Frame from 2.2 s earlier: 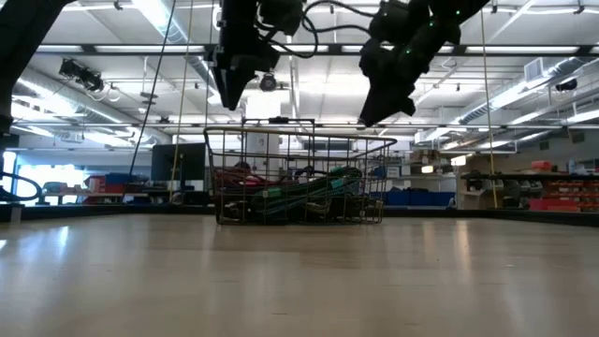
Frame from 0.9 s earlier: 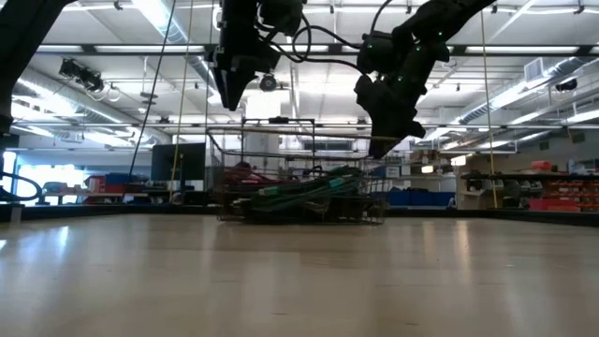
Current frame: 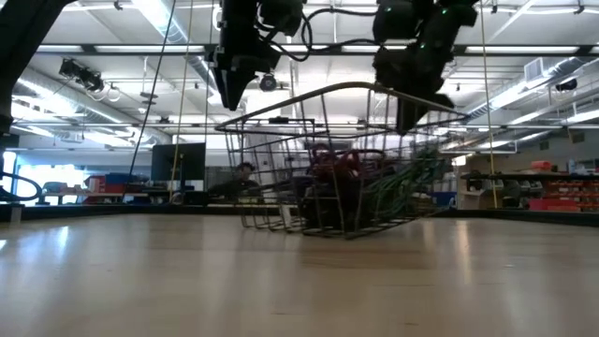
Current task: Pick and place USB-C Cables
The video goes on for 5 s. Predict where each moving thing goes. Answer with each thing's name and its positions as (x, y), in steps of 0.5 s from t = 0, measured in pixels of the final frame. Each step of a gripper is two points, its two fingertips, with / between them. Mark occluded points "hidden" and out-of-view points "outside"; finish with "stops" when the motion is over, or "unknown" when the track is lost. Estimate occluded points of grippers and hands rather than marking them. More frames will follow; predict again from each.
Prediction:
wire basket: (342, 161) (372, 150) stops
black coiled cable: (398, 176) (416, 174) (413, 178) (411, 182) stops
red braided cable: (343, 166) (361, 157) stops
green braided cable: (407, 183) (442, 182) (440, 186) (438, 190) stops
robot's left gripper: (226, 108)/(232, 111) (226, 108)/(232, 111) (226, 108)/(232, 111) (241, 107)/(248, 105) (328, 79)/(335, 75) (342, 148)/(350, 149) (351, 162)/(360, 165) (366, 156)/(371, 159) (389, 144)/(393, 144) (381, 150)/(385, 148) (354, 96)/(357, 93)
robot's right gripper: (397, 133)/(398, 134) (433, 122)/(434, 123) (416, 118)/(422, 122) (370, 59)/(374, 67) outside outside outside outside outside outside outside

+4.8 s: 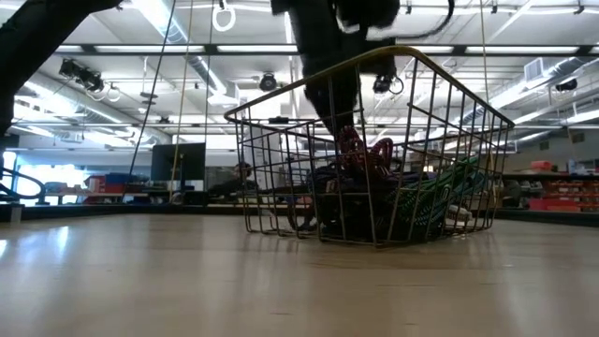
black coiled cable: (409, 184) (409, 184) (409, 184) (409, 184) (409, 184) (409, 184) (409, 184) (409, 184) (409, 181) (378, 121) (385, 121)
purple bundled cable: (333, 188) (333, 188) (333, 188) (333, 188) (333, 188) (333, 188) (333, 188) (333, 187) (334, 185) (323, 190) (320, 190)
robot's left gripper: (352, 156)/(353, 154) (322, 32)/(327, 29) outside outside outside stops
robot's right gripper: outside outside (416, 67)/(415, 76) (435, 145)/(427, 153) (432, 156)/(417, 160) (410, 163)/(394, 165) (420, 167)/(404, 170) (431, 188)/(415, 190) (414, 189)/(410, 190) (384, 120)/(384, 121) (384, 56)/(384, 56)

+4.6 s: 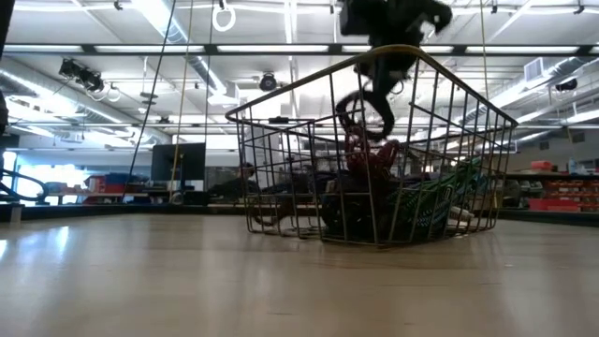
black coiled cable: (371, 107) (388, 125) (406, 143) (423, 161) (423, 155) (423, 154) (423, 154) (421, 159) stops
robot's right gripper: (380, 103)/(379, 104) (385, 52)/(385, 53) (416, 123)/(416, 124) (427, 151)/(424, 153) (370, 70)/(364, 81) (345, 77)/(339, 86) (352, 153)/(343, 156) (366, 149)/(357, 156) (355, 149)/(347, 155) (346, 155)/(342, 159) (350, 175)/(349, 178)

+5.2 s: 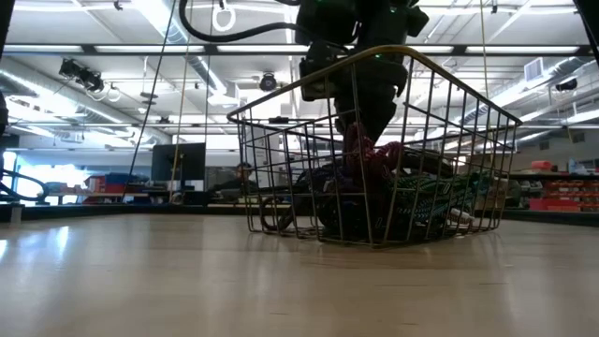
black coiled cable: (422, 163) (424, 166) (425, 169) (427, 171) stops
purple bundled cable: (319, 190) (326, 157) (333, 123) (339, 97) (344, 102) (350, 108) (348, 104) (342, 95) (336, 86) (343, 86) (359, 120)
red braided cable: (373, 157) (377, 157) (380, 157) (383, 156) stops
robot's right gripper: (348, 175)/(347, 177) (337, 115)/(336, 116) (345, 60)/(345, 61) (360, 35)/(360, 36) (373, 7)/(373, 8) (365, 9)/(365, 10) (402, 115)/(402, 115) (409, 148)/(409, 149) (354, 44)/(354, 45) outside (388, 87)/(389, 89)

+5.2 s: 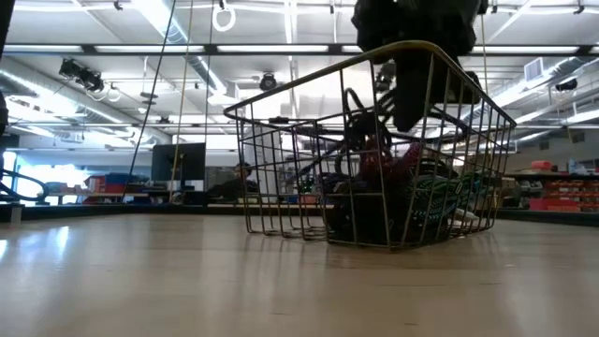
wire basket: (372, 149) (372, 149) (372, 149) (372, 149) (372, 148) (375, 144) (358, 149) (321, 163) (324, 165) (326, 166) (329, 164)
black coiled cable: (427, 175) (427, 176) (427, 177) (427, 177) (428, 177) (436, 178) (410, 178) (351, 177) (359, 177) (367, 177) (372, 176)
purple bundled cable: (365, 140) (360, 161) (358, 174) (358, 172) (357, 172) (356, 172) (338, 172) (303, 173) (308, 174) (314, 175) (316, 174)
red braided cable: (387, 160) (387, 160) (387, 160) (387, 160) (389, 159) (404, 155) (368, 158) (275, 167) (266, 167) (257, 166) (252, 164)
green braided cable: (445, 198) (445, 198) (445, 198) (445, 198) (447, 199) (460, 199) (428, 198) (349, 197) (342, 196) (336, 196) (334, 195)
robot's right gripper: (402, 126)/(404, 127) (406, 154)/(407, 155) (403, 134)/(410, 149) (395, 85)/(400, 97) (419, 128)/(424, 132) (441, 164)/(447, 167) (447, 163)/(448, 163) (395, 168)/(395, 168) (416, 179)/(417, 179) (432, 167)/(433, 167) (433, 163)/(433, 163)

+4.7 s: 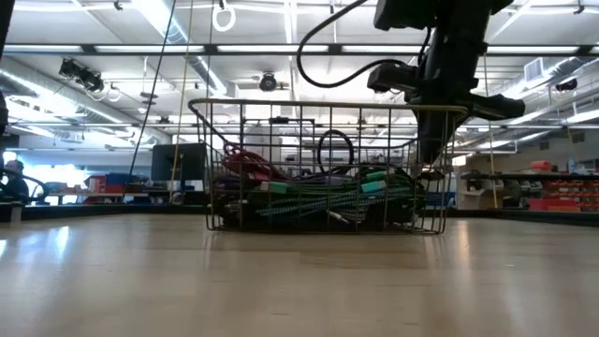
wire basket: (328, 167) (329, 163) (331, 159) (307, 158) (284, 157) stops
black coiled cable: (370, 177) (373, 176) (376, 174) (359, 174) (342, 174) stops
purple bundled cable: (316, 175) (316, 174) (316, 172) (298, 172) (279, 172) stops
red braided cable: (254, 166) (251, 163) (249, 160) (229, 159) (208, 158) stops
green braided cable: (333, 196) (335, 195) (337, 195) (316, 195) (294, 195) stops
robot's right gripper: (429, 165)/(429, 165) (444, 162)/(444, 162) (445, 162)/(445, 162) (428, 160)/(439, 163) (386, 122)/(399, 128) (387, 116)/(393, 118) (335, 98)/(335, 98) (370, 105)/(376, 115) (378, 126)/(388, 136) (369, 121)/(378, 132) (377, 131)/(386, 142)

